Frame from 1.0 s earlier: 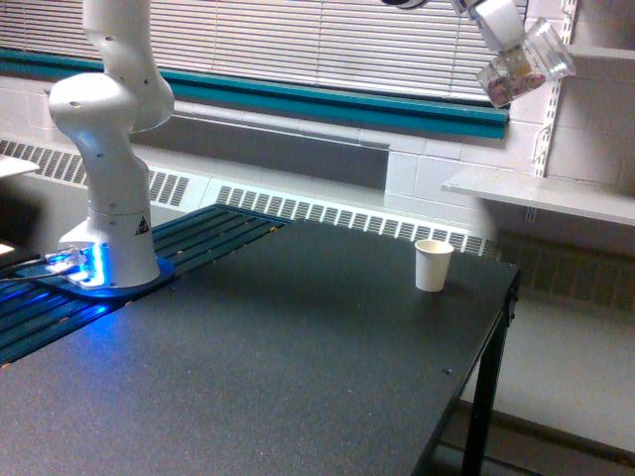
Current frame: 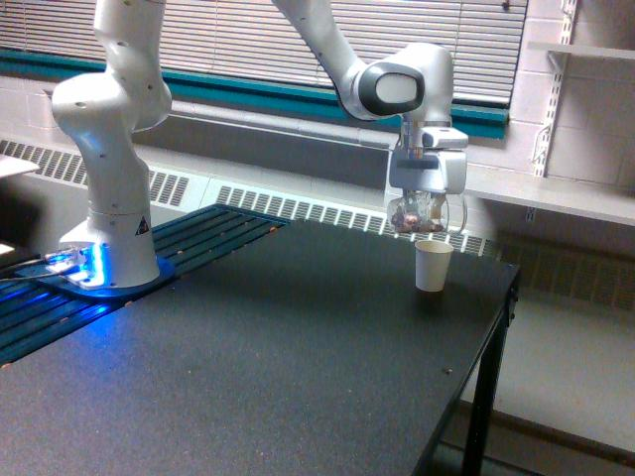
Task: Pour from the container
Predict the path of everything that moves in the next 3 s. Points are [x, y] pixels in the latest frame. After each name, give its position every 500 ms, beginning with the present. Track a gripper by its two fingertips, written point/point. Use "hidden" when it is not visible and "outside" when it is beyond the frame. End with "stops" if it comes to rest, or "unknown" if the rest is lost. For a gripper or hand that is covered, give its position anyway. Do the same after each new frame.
clear plastic container with beads: [427, 212] [417, 214] [408, 216] [401, 217] [402, 216] stops
gripper: [424, 216]/[422, 215] [427, 206]/[425, 206] [406, 216]/[403, 216] [398, 219]/[395, 219] [399, 218]/[397, 218] [401, 220]/[398, 220] [405, 218]/[402, 218]

